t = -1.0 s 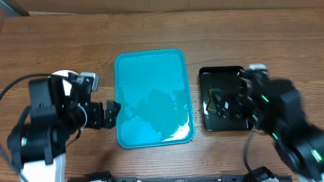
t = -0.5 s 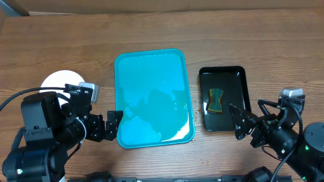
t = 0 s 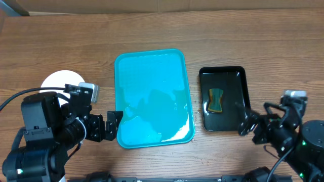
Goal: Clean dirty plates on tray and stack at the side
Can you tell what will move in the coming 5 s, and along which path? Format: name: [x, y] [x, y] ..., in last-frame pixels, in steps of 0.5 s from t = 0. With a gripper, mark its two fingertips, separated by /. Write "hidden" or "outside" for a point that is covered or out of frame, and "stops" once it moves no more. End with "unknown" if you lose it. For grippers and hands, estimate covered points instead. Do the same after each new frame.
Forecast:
robot's left gripper: [93, 107]/[123, 113] [93, 107]/[123, 113] [93, 108]/[123, 113] [93, 108]/[123, 113] [93, 108]/[123, 113] [91, 104]/[122, 111] [93, 98]/[124, 107] [101, 101]/[130, 110] [108, 105]/[134, 113] stops
robot's right gripper: [236, 105]/[264, 104] [250, 95]/[275, 100] [243, 100]/[266, 101] [239, 101]/[261, 103] stops

